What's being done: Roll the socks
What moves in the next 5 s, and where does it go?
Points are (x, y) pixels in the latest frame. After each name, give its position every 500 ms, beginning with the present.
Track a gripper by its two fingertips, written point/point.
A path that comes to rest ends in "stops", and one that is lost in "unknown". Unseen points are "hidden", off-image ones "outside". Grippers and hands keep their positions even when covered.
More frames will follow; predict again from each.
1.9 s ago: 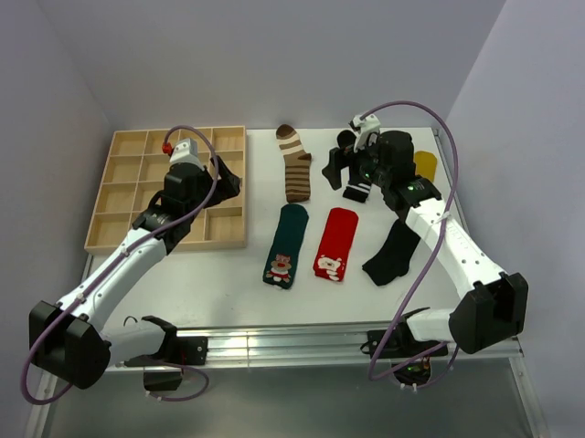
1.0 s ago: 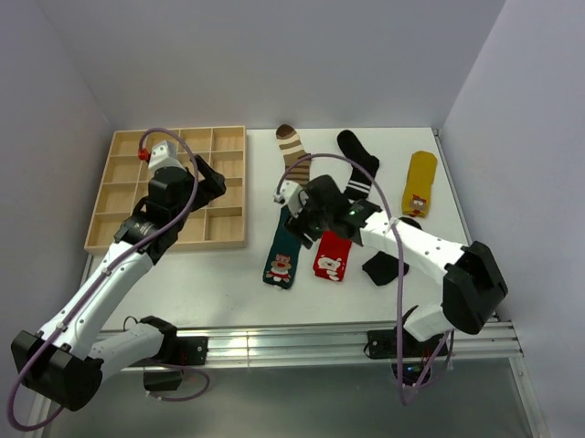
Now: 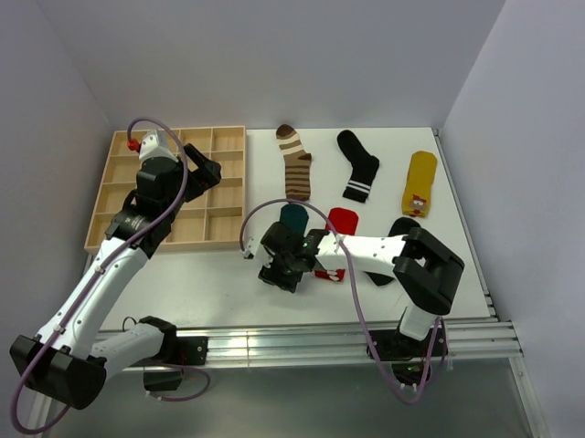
robot's left gripper: (192, 179)/(217, 165) (194, 182)/(219, 168) (206, 195)/(224, 186) (236, 222)/(238, 221) (264, 250)/(271, 251) (274, 262)/(286, 266) (281, 268)/(291, 272) (282, 271)/(290, 274) (286, 276)/(286, 276) (285, 276)/(285, 276) (285, 281)/(285, 281)
robot's right gripper: (282, 288)/(287, 273) (281, 293)/(286, 279) (285, 283)/(286, 282) (288, 276)/(288, 275) (295, 283)/(295, 282) (297, 284)/(297, 283) (299, 283)/(299, 283) (300, 282)/(300, 282) (299, 282)/(300, 282) (302, 256)/(305, 254) (317, 250)/(319, 245)

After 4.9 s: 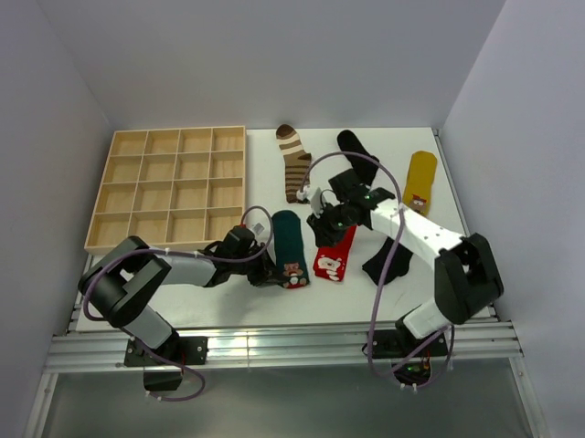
robot's left gripper: (285, 280)/(285, 280) (285, 287)/(285, 287) (285, 288)/(285, 288) (284, 288)/(284, 288) (280, 289)/(283, 287) (270, 280)/(277, 278) (276, 269)/(285, 268) (289, 278)/(299, 279) (296, 278)/(296, 278) (287, 283)/(287, 283) (282, 285)/(282, 285)
robot's right gripper: (316, 245)/(319, 240) (309, 284)/(308, 273) (300, 295)/(297, 282) (299, 295)/(297, 285) (297, 286)/(297, 284) (301, 286)/(301, 285) (302, 283)/(302, 283) (304, 283)/(304, 283) (305, 282)/(307, 281) (312, 258)/(315, 252) (308, 281)/(309, 269)

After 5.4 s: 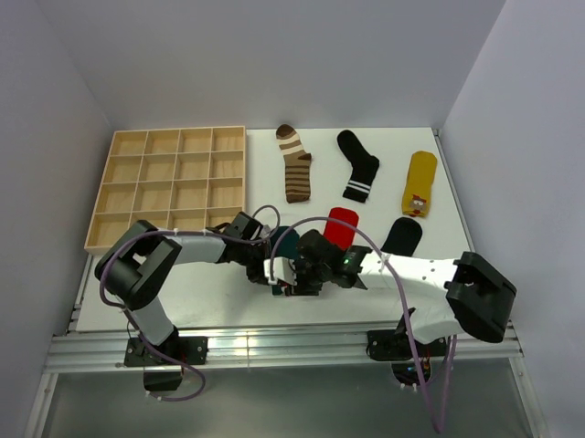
robot's left gripper: (282, 285)/(282, 285) (282, 285)/(282, 285) (281, 286)/(284, 284) (282, 278)/(285, 276) (273, 268)/(281, 263) (285, 266)/(294, 265) (292, 273)/(300, 273) (294, 278)/(298, 278) (295, 279)/(295, 279) (287, 284)/(287, 284) (287, 285)/(287, 285)
robot's right gripper: (295, 290)/(293, 276) (294, 297)/(291, 284) (294, 287)/(294, 285) (300, 281)/(300, 280) (304, 281)/(304, 281) (304, 281)/(305, 280) (306, 279)/(307, 279) (308, 277)/(308, 277) (309, 273)/(310, 272) (317, 264)/(319, 257) (310, 290)/(308, 275)

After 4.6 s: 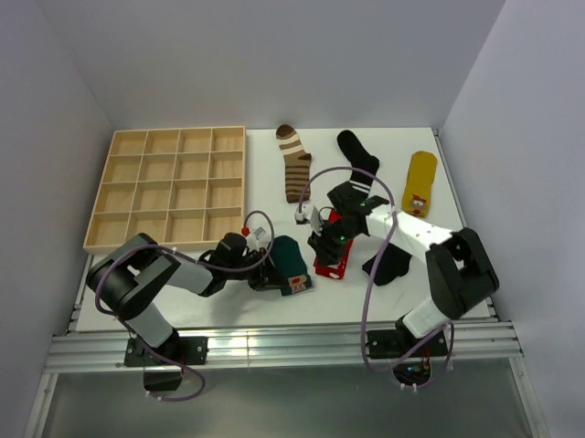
dark green sock with bear: (290, 265) (289, 266) (289, 268) (289, 268) (290, 269) (292, 268) (296, 267) (300, 267) (305, 266) (309, 265) (311, 265)
robot's left gripper: (287, 284)/(287, 284) (286, 285)/(286, 285) (285, 289)/(285, 289) (285, 291)/(285, 291) (283, 290)/(283, 290) (276, 284)/(280, 282) (272, 272)/(280, 270) (289, 272)/(297, 271) (297, 274)/(304, 274) (300, 276)/(307, 276) (306, 276)/(309, 276)
robot's right gripper: (318, 265)/(320, 257) (308, 293)/(306, 276) (298, 295)/(295, 279) (299, 298)/(296, 287) (297, 293)/(296, 290) (296, 288)/(296, 285) (300, 287)/(300, 286) (305, 286)/(305, 285) (309, 283)/(309, 282) (312, 281)/(313, 281) (315, 281)/(316, 281)

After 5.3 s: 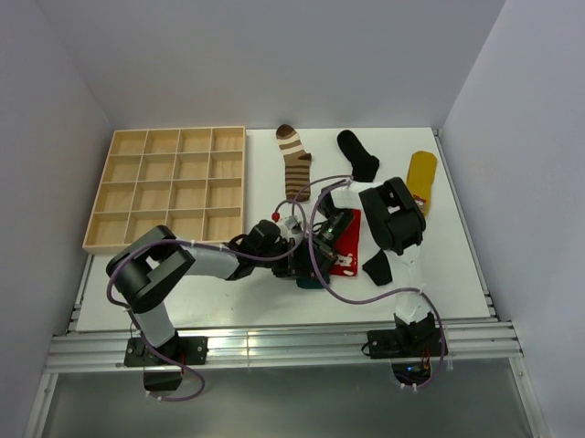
dark green sock with bear: (312, 266) (305, 270) (298, 272) (297, 273) (297, 273) (297, 272) (298, 269) stops
robot's left gripper: (309, 276)/(309, 276) (305, 283)/(305, 283) (295, 282)/(295, 282) (294, 282)/(294, 282) (295, 282)/(295, 282) (293, 282)/(296, 281) (278, 273)/(287, 269) (280, 264)/(292, 264) (291, 263)/(303, 266) (291, 269)/(301, 272) (296, 268)/(299, 269)
robot's right gripper: (316, 280)/(318, 280) (313, 264)/(315, 261) (322, 267)/(324, 259) (312, 287)/(311, 271) (309, 294)/(307, 278) (307, 286)/(307, 281) (308, 281)/(308, 278) stops

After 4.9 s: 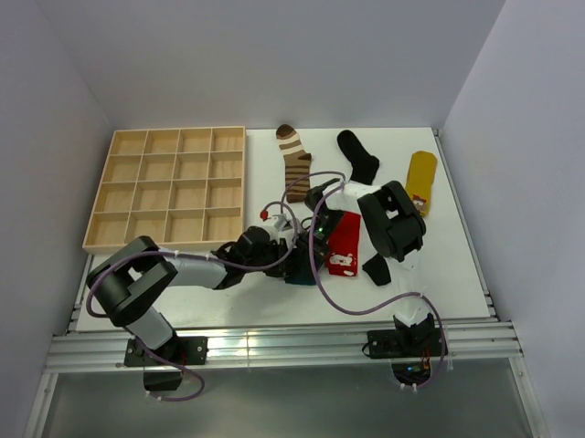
robot's left gripper: (296, 268)/(298, 269) (297, 266)/(300, 266) (297, 265)/(299, 265) (300, 265)/(302, 265) (304, 265)/(306, 265) (304, 265)/(306, 265) (292, 262)/(299, 261) (281, 262)/(291, 261) (276, 264)/(286, 264) (289, 263)/(299, 265) (297, 263)/(298, 263)
robot's right gripper: (309, 278)/(310, 277) (311, 271)/(314, 269) (323, 250)/(326, 245) (324, 268)/(326, 254) (315, 277)/(314, 261) (313, 273)/(313, 268) (310, 271)/(310, 267) stops

